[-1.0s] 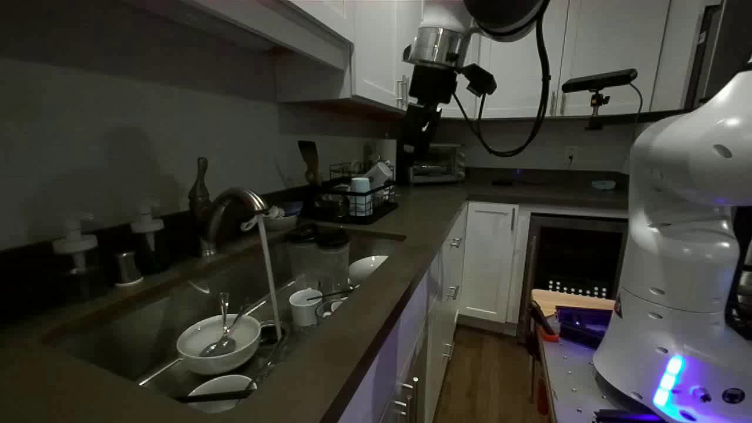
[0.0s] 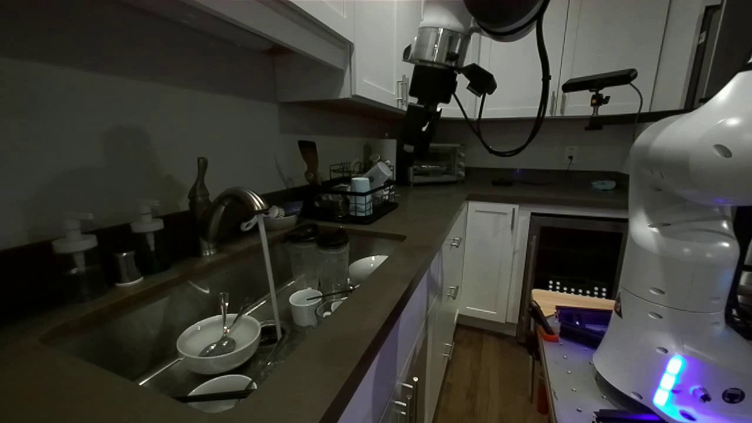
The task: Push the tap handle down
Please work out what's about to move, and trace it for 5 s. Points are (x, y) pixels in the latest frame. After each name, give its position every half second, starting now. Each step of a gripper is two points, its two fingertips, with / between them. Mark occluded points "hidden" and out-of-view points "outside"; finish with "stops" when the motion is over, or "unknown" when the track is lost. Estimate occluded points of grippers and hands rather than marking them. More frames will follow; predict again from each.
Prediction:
gripper: (420, 160)/(407, 166) (420, 160)/(407, 166) (410, 157)/(396, 162) (364, 150)/(344, 153) (306, 139)/(279, 137) (255, 129)/(224, 125) (235, 134)/(206, 132) (211, 132)/(197, 131) (193, 136)/(192, 136) (191, 146)/(191, 146) (195, 149)/(194, 149)

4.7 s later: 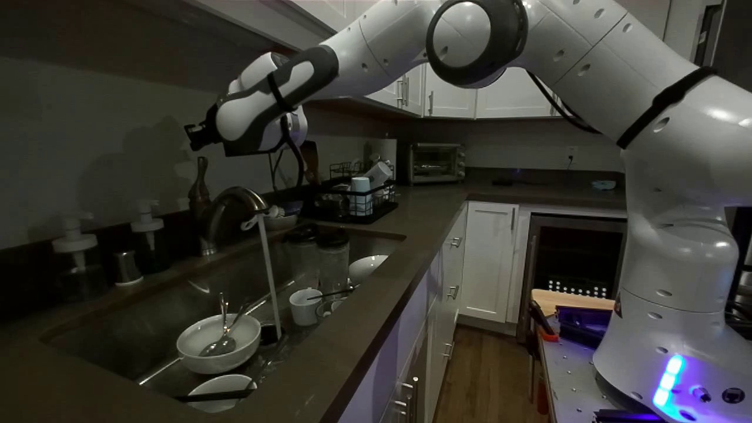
gripper: (194, 148)/(194, 148) (195, 150)/(195, 150) (194, 156)/(193, 156) (194, 159)/(193, 159) (198, 160)/(198, 160) (204, 165)/(203, 165) (216, 125)/(215, 125) (249, 101)/(249, 101) (296, 144)/(296, 144) (334, 190)/(334, 190) (364, 188)/(363, 189)

